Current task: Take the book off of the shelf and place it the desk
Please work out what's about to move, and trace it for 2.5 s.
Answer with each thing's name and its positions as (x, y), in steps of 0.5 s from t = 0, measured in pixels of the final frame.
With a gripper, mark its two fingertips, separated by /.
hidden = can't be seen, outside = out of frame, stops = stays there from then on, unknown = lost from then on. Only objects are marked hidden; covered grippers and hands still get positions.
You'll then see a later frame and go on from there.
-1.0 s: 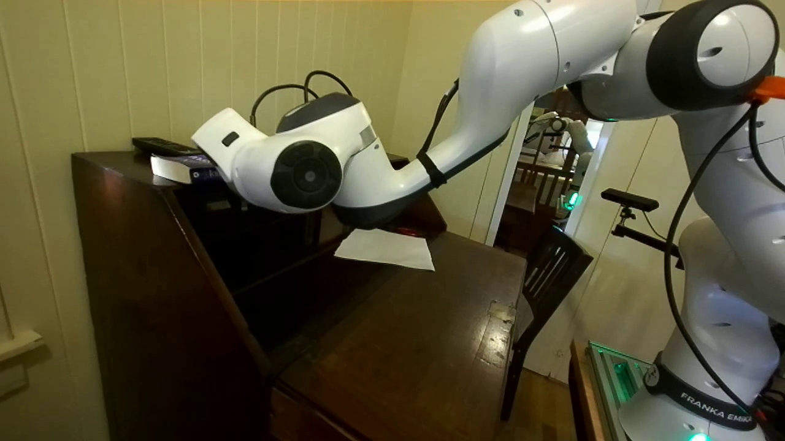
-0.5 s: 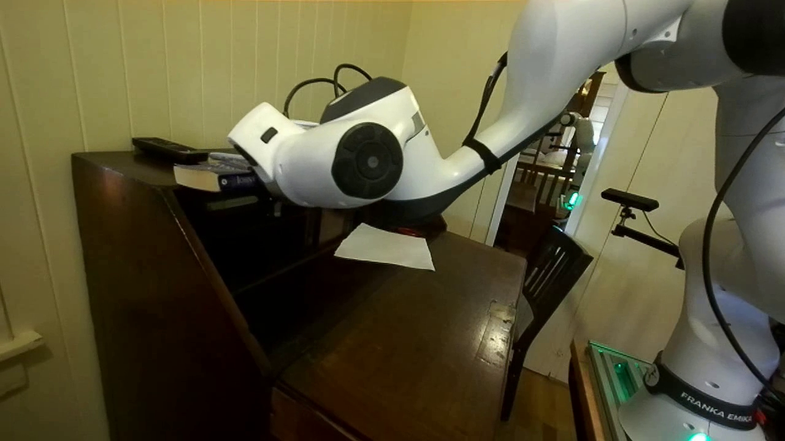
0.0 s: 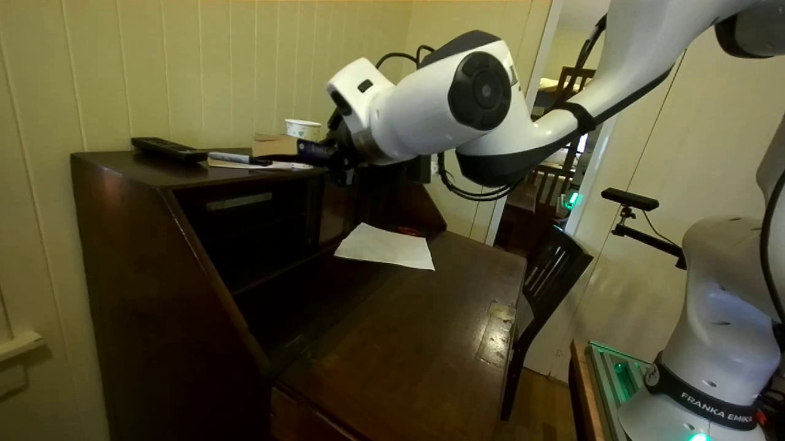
dark blue paperback book: (296, 149) (321, 184) (346, 218) (366, 248) (370, 265) (373, 282)
gripper: (322, 145)/(321, 161) (356, 166)/(357, 181) (379, 200)/(381, 213) (382, 240)/(385, 252) (381, 259)/(385, 270) (377, 258)/(389, 283)

